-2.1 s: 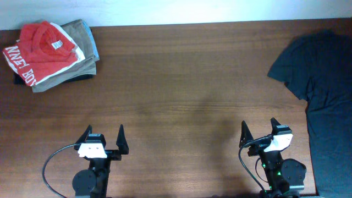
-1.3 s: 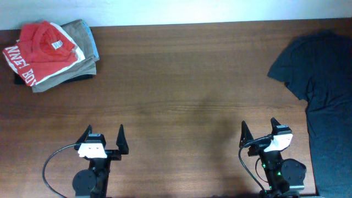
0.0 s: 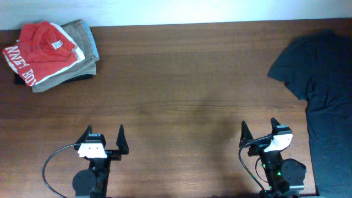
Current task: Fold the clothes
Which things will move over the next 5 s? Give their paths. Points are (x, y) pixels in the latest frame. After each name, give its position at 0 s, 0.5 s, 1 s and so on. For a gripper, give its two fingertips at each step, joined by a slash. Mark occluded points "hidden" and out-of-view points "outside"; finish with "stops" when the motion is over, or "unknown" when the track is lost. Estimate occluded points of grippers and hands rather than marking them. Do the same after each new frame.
robot's right gripper: (244, 122)/(271, 119) (244, 122)/(271, 119) (244, 122)/(271, 119) (244, 122)/(271, 119) (244, 122)/(271, 119) (243, 121)/(270, 118) (227, 137)/(242, 120) (256, 87)/(284, 87) (274, 50)/(302, 58) (287, 65)/(310, 75) (268, 73)/(291, 78)

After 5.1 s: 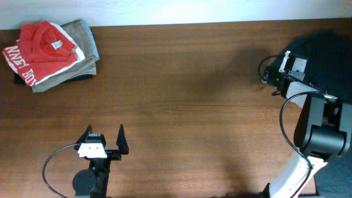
dark green T-shirt: (329, 103) (328, 102) (314, 102) (261, 109) (248, 110) (237, 110) stops
robot's left gripper: (91, 126)/(120, 125) (91, 126)/(120, 125) (91, 126)/(120, 125) (91, 126)/(120, 125) (91, 126)/(120, 125) (104, 117)/(134, 128) (118, 104)/(143, 115) (135, 107)/(158, 108) (135, 108)/(159, 105) (137, 115)/(159, 109) (144, 116)/(153, 113)
robot's right gripper: (268, 72)/(290, 77) (283, 69)/(283, 69) (264, 38)/(264, 38) (153, 81)/(159, 79) (194, 67)/(220, 66) (259, 79)/(285, 91) (256, 82)/(282, 94) stops

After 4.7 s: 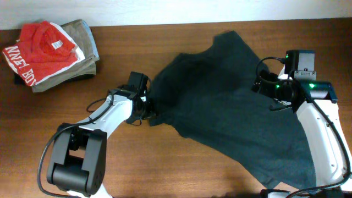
dark green T-shirt: (237, 110) (237, 110) (199, 111) (180, 111) (178, 111) (177, 110) (176, 108) (174, 93) (172, 83) stops
robot's left gripper: (138, 117)/(158, 112) (148, 113)/(148, 113) (102, 103)/(102, 103) (81, 114)/(81, 114) (89, 112)/(89, 112) (89, 112)/(89, 112) (90, 111)/(90, 111) (94, 108)/(94, 108) (99, 107)/(99, 107) (99, 108)/(99, 108) (101, 106)/(101, 106)
robot's right gripper: (256, 83)/(282, 94) (256, 83)/(282, 94) (254, 79)/(278, 91) (230, 106)/(251, 114) (234, 120)/(258, 124) (238, 128)/(253, 131) (243, 119)/(243, 119) (239, 39)/(264, 47) (230, 90)/(256, 96) (221, 117)/(239, 120) (232, 117)/(233, 117)

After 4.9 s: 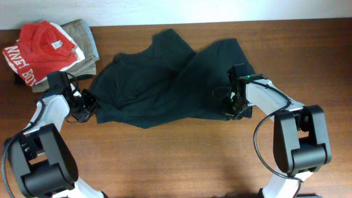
dark green T-shirt: (172, 84) (178, 73) (169, 95) (184, 105) (188, 102) (202, 75) (219, 43) (237, 11) (220, 36) (204, 61) (201, 78)
robot's left gripper: (99, 108)/(99, 108) (82, 82)/(82, 82) (62, 83)/(62, 83) (40, 66)/(40, 66) (68, 68)/(68, 68) (61, 90)/(61, 90) (85, 2)/(85, 2) outside (116, 74)/(116, 74) (112, 90)/(112, 90) (122, 133)/(122, 133)
robot's right gripper: (230, 117)/(231, 117) (263, 84)/(263, 84) (299, 81)/(299, 81) (342, 64)/(342, 64) (310, 62)/(310, 62) (322, 81)/(322, 81) (283, 0)/(283, 0) outside (293, 66)/(294, 66) (306, 83)/(306, 84) (313, 113)/(313, 113)

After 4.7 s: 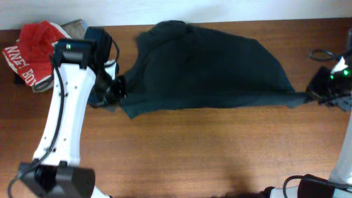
dark green T-shirt: (198, 71) (203, 82) (208, 93) (210, 96) (210, 97) (210, 97) (202, 99) (199, 100) (196, 101) stops
robot's left gripper: (119, 106)/(119, 106) (134, 155)/(134, 155) (137, 172)/(145, 171) (137, 164)/(157, 162) (135, 140)/(150, 136) (131, 136)/(147, 131) (120, 130)/(120, 130) (91, 130)/(105, 119) (103, 132)/(128, 120) (109, 132)/(136, 122) (109, 133)/(137, 123)
robot's right gripper: (317, 99)/(317, 99) (307, 120)/(308, 120) (323, 128)/(324, 128) (314, 115)/(335, 137) (304, 115)/(326, 138) (283, 109)/(307, 128) (282, 109)/(306, 128) (281, 117)/(304, 135) (275, 133)/(299, 153) (269, 148)/(281, 161) (273, 156)/(279, 166)

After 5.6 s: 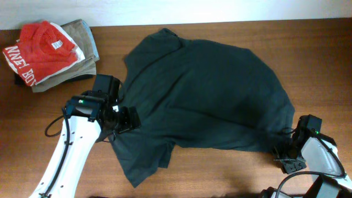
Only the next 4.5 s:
robot's left gripper: (109, 133)/(136, 123) (109, 134)/(136, 123) (109, 134)/(136, 123) (109, 134)/(136, 123) (109, 134)/(136, 123) (113, 141)/(140, 133) (117, 165)/(144, 156) (115, 168)/(139, 155) (118, 163)/(133, 153) (126, 164)/(126, 164)
robot's right gripper: (276, 157)/(282, 168) (278, 153)/(284, 165) (276, 153)/(282, 165) (276, 151)/(282, 162) (275, 152)/(277, 155) (279, 152)/(280, 153) (281, 149)/(281, 149) (282, 147)/(282, 148) (282, 147)/(282, 148) (288, 145)/(288, 145)

